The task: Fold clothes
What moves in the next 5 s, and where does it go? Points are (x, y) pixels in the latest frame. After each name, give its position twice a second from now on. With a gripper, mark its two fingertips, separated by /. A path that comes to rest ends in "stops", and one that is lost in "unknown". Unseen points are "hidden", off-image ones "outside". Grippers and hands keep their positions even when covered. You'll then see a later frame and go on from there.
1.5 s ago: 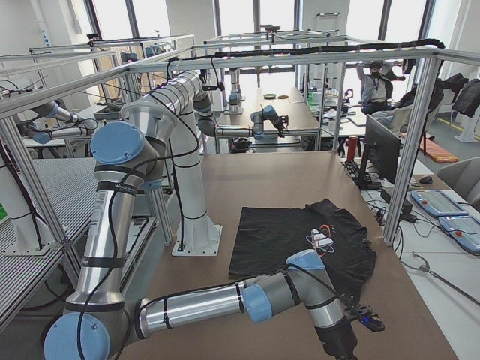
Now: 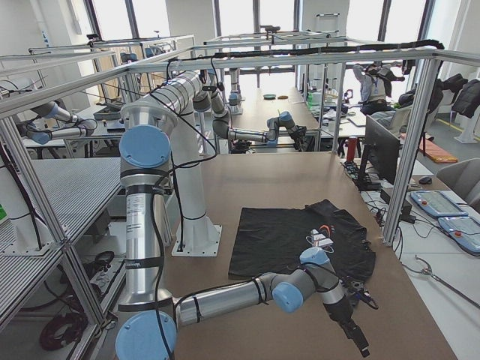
left gripper: (365, 356)/(367, 354) (357, 338)/(359, 335) (348, 319)/(350, 317) (343, 308)/(345, 305) (342, 308)/(345, 306) (342, 309)/(344, 306) (342, 309)/(344, 307) (341, 308)/(343, 306) (340, 308)/(342, 306) (342, 307)/(345, 304) (347, 305)/(351, 303)
right gripper: (298, 151)/(302, 151) (305, 169)/(309, 169) (312, 187)/(315, 187) (317, 198)/(320, 198) (319, 199)/(322, 199) (322, 199)/(325, 199) (324, 201)/(327, 201) (326, 207)/(328, 207) (327, 214)/(329, 213) (328, 218)/(329, 217) (328, 221)/(330, 221)

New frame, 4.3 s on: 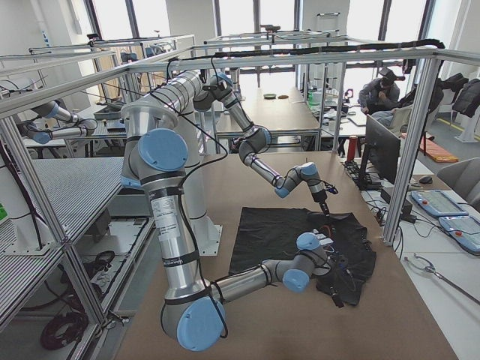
left gripper: (339, 308)/(342, 305) (344, 306)/(348, 303) (349, 305)/(352, 303) (351, 305)/(353, 304) (352, 306)/(354, 304) (350, 285)/(352, 283) (348, 263)/(350, 262) (342, 252)/(344, 250) (336, 243)/(337, 241) (328, 241)/(329, 240) (317, 249)/(320, 247)
right gripper: (328, 217)/(329, 216) (328, 220)/(330, 219) (328, 222)/(330, 221) (328, 222)/(329, 221) (327, 222)/(329, 221) (327, 219)/(329, 218) (328, 215)/(329, 214) (327, 214)/(329, 213) (327, 213)/(329, 212) (325, 211)/(327, 210) (320, 208)/(323, 207)

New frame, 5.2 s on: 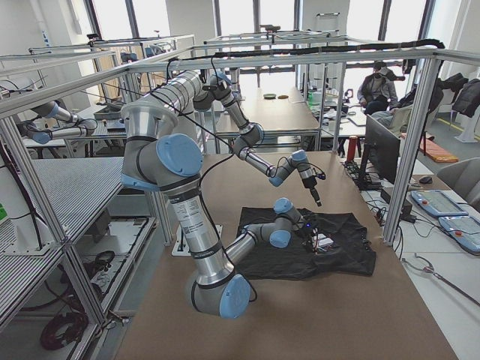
left gripper: (313, 252)/(316, 250) (271, 256)/(275, 254) (247, 258)/(251, 255) (232, 260)/(237, 257) (231, 265)/(235, 262) (229, 269)/(234, 266) (229, 270)/(234, 267) (229, 271)/(234, 268) (229, 274)/(233, 271) (229, 278)/(233, 276) (229, 277)/(232, 275)
right gripper: (318, 206)/(321, 205) (289, 203)/(292, 202) (265, 203)/(268, 202) (248, 204)/(251, 203) (245, 205)/(248, 205) (241, 207)/(245, 207) stops

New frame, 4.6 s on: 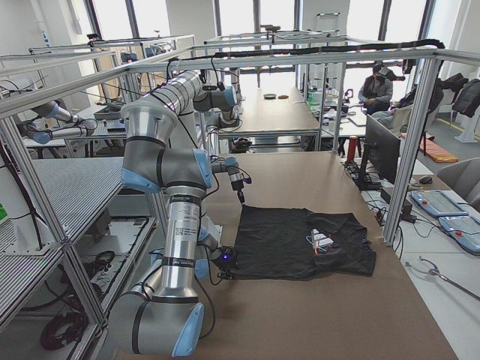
black t-shirt: (302, 244) (302, 244) (303, 244) (307, 242) (310, 240) (310, 237) (304, 237) (297, 238) (289, 239) (290, 239) (297, 237)
left gripper: (229, 279)/(233, 277) (229, 277)/(232, 275) (231, 273)/(233, 271) (245, 258)/(247, 257) (257, 246)/(258, 244) (257, 240)/(258, 238) (256, 241)/(258, 239) (256, 243)/(257, 242) (255, 246)/(257, 244) (265, 249)/(267, 247) (286, 253)/(288, 251)
right gripper: (242, 205)/(244, 205) (242, 205)/(244, 205) (243, 204)/(245, 204) (254, 196)/(256, 196) (263, 187)/(264, 187) (265, 178)/(267, 178) (267, 176)/(269, 176) (270, 177)/(271, 177) (272, 178)/(274, 178) (286, 182)/(288, 182) (311, 189)/(312, 189)

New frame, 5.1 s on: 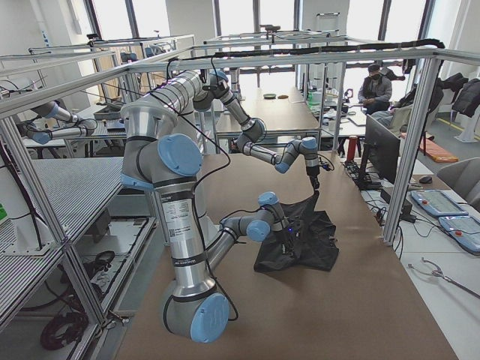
black t-shirt: (299, 237) (299, 239) (299, 240) (299, 242) (299, 242) (299, 242) (299, 242) (299, 242) (309, 239) (319, 237) (327, 235)
left gripper: (290, 254)/(292, 252) (293, 254)/(295, 253) (296, 255)/(299, 253) (299, 256)/(303, 254) (298, 260)/(301, 258) (296, 265)/(300, 263) (295, 268)/(299, 266) stops
right gripper: (316, 191)/(317, 191) (308, 192)/(310, 192) (300, 193)/(303, 193) (292, 194)/(295, 194) (286, 197)/(290, 197) (281, 201)/(284, 201) (278, 202)/(281, 202) (282, 199)/(284, 199) (303, 198)/(305, 198) (327, 198)/(328, 198) (343, 197)/(344, 197)

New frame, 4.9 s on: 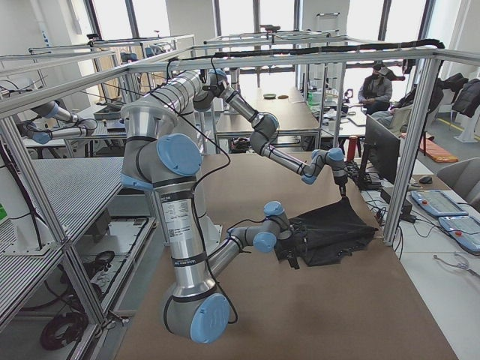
black t-shirt: (327, 235) (327, 235) (327, 235) (327, 236) (327, 236) (323, 236) (316, 237) (310, 237) (307, 239) stops
left gripper: (295, 269)/(299, 268) (298, 267)/(301, 266) (300, 265)/(304, 263) (302, 265)/(305, 264) (302, 267)/(304, 265) (296, 265)/(297, 263) (286, 261)/(288, 260) (277, 258)/(278, 256) (272, 257)/(274, 255) (272, 255)/(275, 252) (275, 249)/(278, 247)
right gripper: (343, 197)/(345, 197) (340, 196)/(342, 196) (337, 195)/(340, 195) (336, 195)/(339, 194) (335, 195)/(338, 194) (335, 195)/(338, 194) (334, 195)/(337, 194) (333, 195)/(336, 194) stops

